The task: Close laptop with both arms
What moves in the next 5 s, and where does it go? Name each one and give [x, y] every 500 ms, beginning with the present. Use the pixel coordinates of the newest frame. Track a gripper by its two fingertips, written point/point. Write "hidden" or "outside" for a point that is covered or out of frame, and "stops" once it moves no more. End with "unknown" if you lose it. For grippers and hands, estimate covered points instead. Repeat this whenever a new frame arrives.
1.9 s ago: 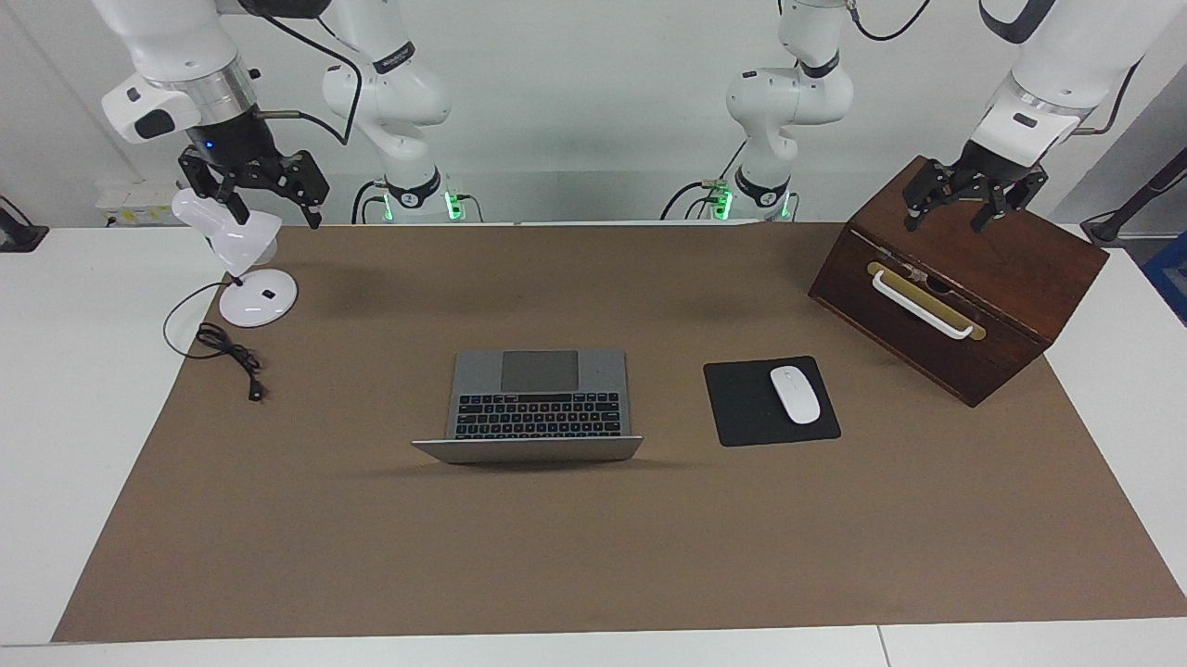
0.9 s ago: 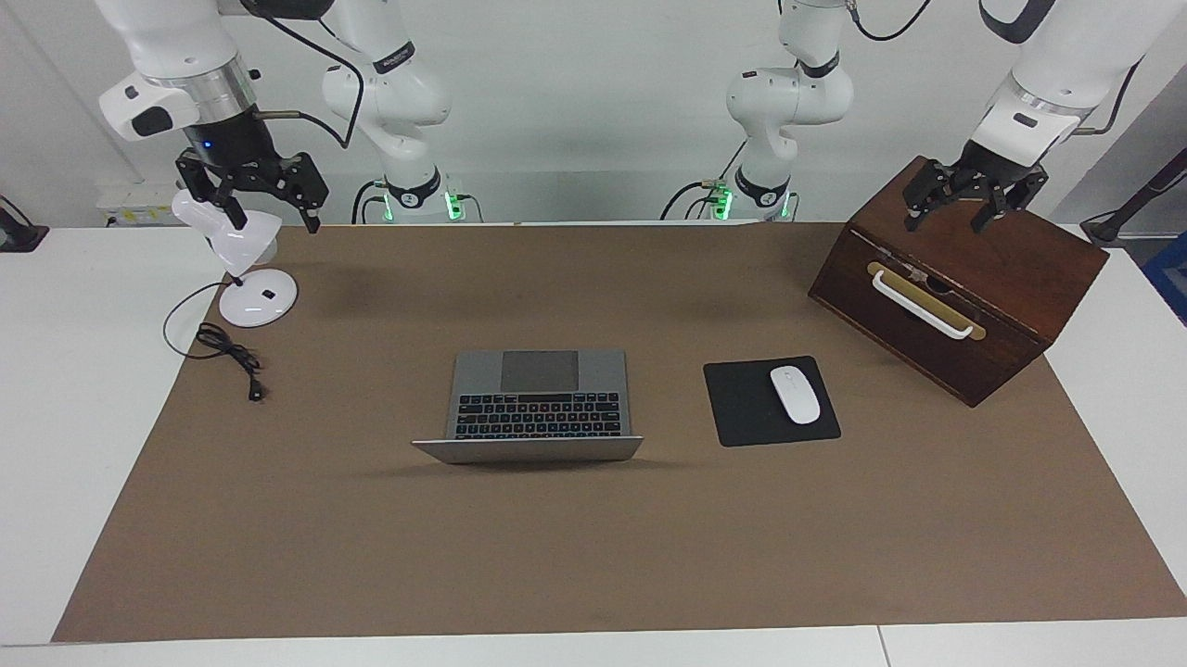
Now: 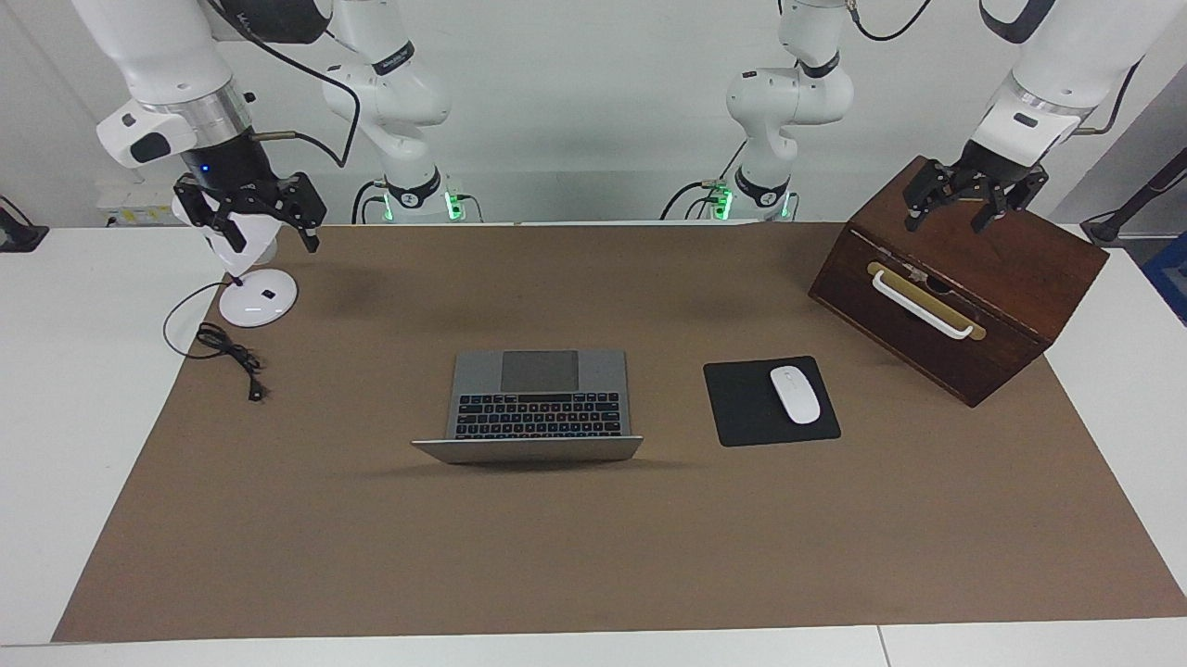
robot's left gripper: [914, 225]/[976, 226] [914, 225]/[976, 226] [923, 231]/[961, 231] [943, 235]/[943, 235] [943, 245]/[944, 245] [913, 279]/[914, 279] [866, 297]/[867, 297] [804, 317]/[804, 317] [748, 329]/[749, 329] [691, 351]/[692, 351] [652, 355]/[653, 355]
robot's right gripper: [244, 248]/[311, 248] [210, 250]/[280, 248] [181, 293]/[256, 292] [155, 398]/[234, 395] [239, 513]/[301, 504] [258, 522]/[260, 522] [343, 509]/[343, 509] [417, 486]/[418, 486] [463, 472]/[464, 472] [483, 466]/[484, 466] [485, 479]/[486, 479]

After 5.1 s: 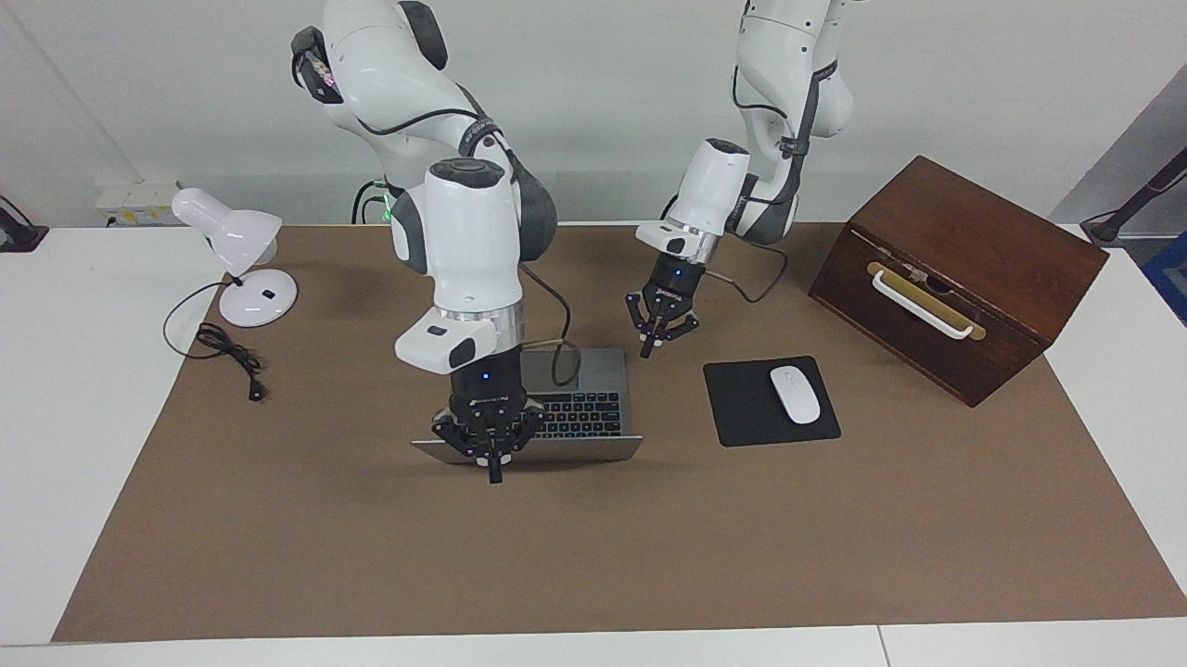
robot's left gripper: [644, 357]/[645, 357] [622, 364]/[622, 364] [615, 368]/[616, 369] stops
robot's right gripper: [493, 480]/[494, 480] [520, 489]/[521, 488] [558, 480]/[559, 480] [558, 469]/[559, 469] [553, 440]/[553, 439] [547, 419]/[547, 419] [555, 390]/[555, 390] [554, 387]/[555, 387] [553, 386]/[554, 386] stops

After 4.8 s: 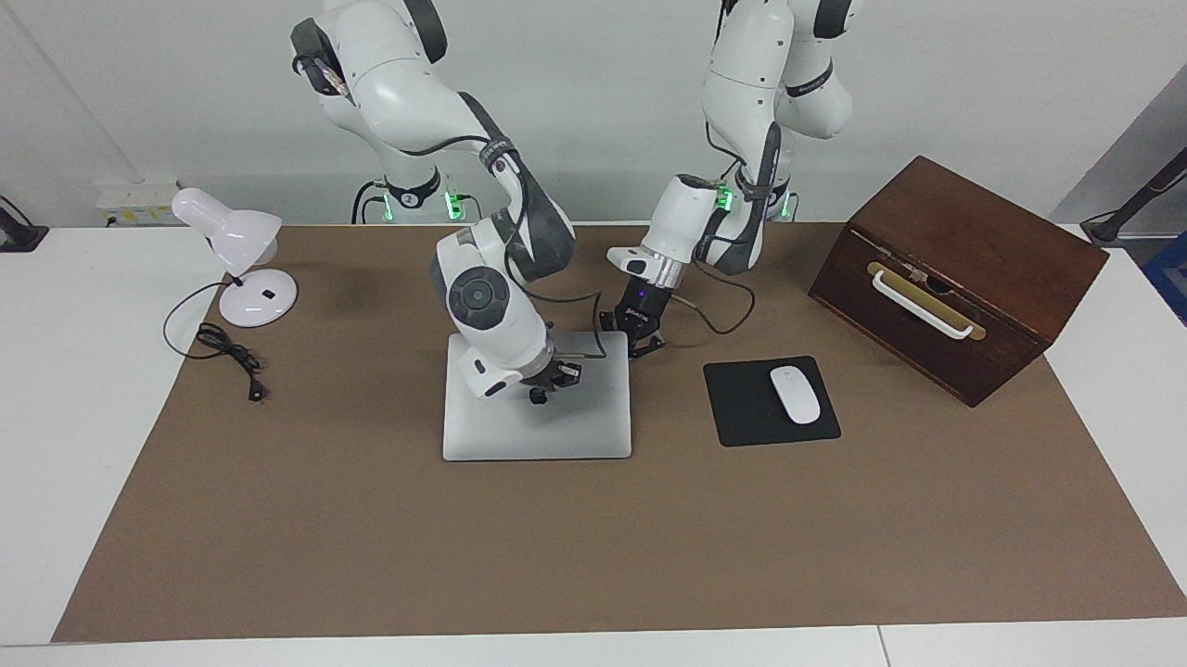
robot's left gripper: [613, 373]/[614, 373] [613, 373]/[614, 373] [616, 374]/[616, 375] [617, 375]/[618, 375] [617, 375]/[618, 375] [624, 367]/[624, 367] [637, 354]/[637, 354] [656, 332]/[657, 333] [684, 320]/[684, 320] [755, 288]/[755, 289] [798, 271]/[824, 275]
robot's right gripper: [552, 387]/[553, 387] [515, 383]/[516, 383] [430, 368]/[434, 368] [356, 341]/[400, 337] [277, 306]/[345, 302] [257, 273]/[324, 272] [278, 260]/[344, 260] [338, 247]/[404, 242] [327, 242]/[397, 239] [306, 231]/[379, 230] [284, 235]/[359, 233]

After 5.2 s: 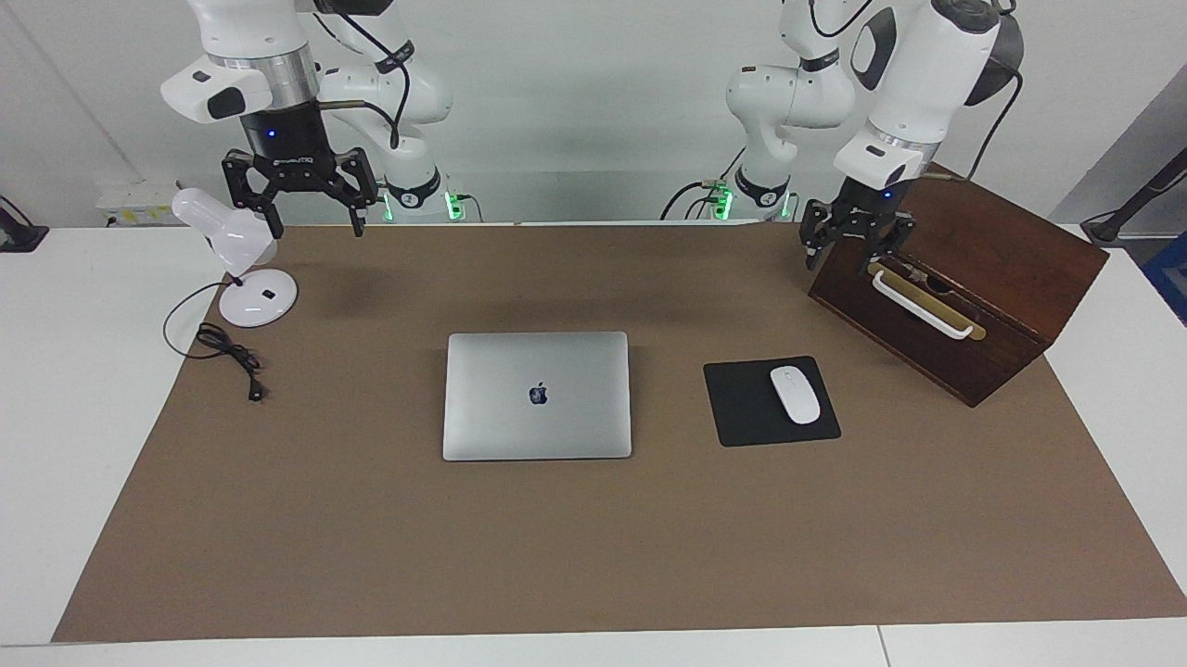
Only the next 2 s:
robot's left gripper: [815, 266]/[858, 270] [866, 245]/[923, 246] [931, 232]/[988, 228] [929, 245]/[987, 240] [918, 252]/[975, 247]
robot's right gripper: [281, 235]/[356, 234] [277, 243]/[352, 241] [265, 253]/[339, 253] [267, 259]/[340, 258] [256, 251]/[330, 250]

